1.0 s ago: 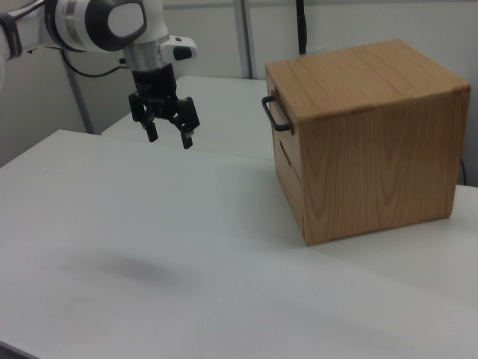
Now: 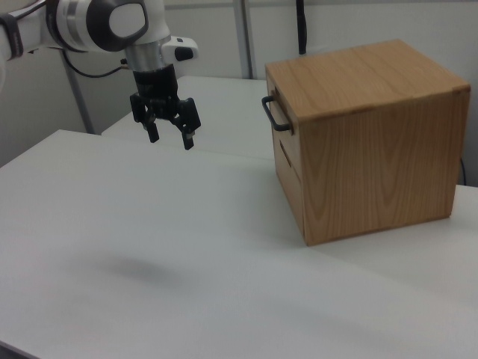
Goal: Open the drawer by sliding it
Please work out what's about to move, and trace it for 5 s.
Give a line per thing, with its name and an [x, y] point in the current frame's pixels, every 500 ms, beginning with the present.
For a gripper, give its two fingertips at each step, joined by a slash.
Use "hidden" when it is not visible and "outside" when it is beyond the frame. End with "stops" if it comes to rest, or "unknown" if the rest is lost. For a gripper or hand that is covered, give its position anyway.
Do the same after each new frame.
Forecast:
wooden drawer with black handle: [331, 120] [331, 120] [331, 120] [331, 120] [331, 120] [331, 120] [320, 122] [308, 124] [290, 127] [266, 132] [255, 134]
gripper: [190, 148]/[159, 142] [195, 145]/[165, 137] [211, 131]/[181, 130] [245, 107]/[216, 124] [269, 101]/[248, 124] [277, 111]/[267, 124] [276, 115]/[271, 121] [265, 117]/[260, 123] [227, 125]/[222, 130] [205, 128]/[201, 132] [189, 130]/[182, 135]

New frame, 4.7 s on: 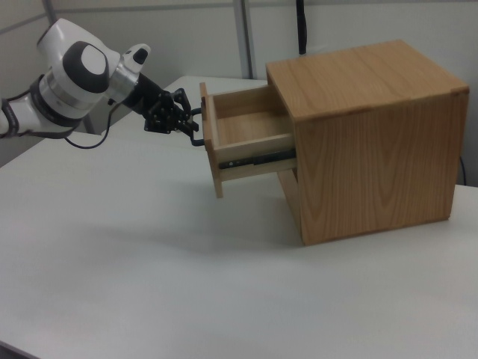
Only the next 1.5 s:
wooden drawer with black handle: [258, 133] [253, 134] [249, 135] [244, 136]
gripper: [198, 129]/[194, 133] [184, 131]/[173, 138] [156, 129]/[130, 131] [150, 151]/[120, 145]

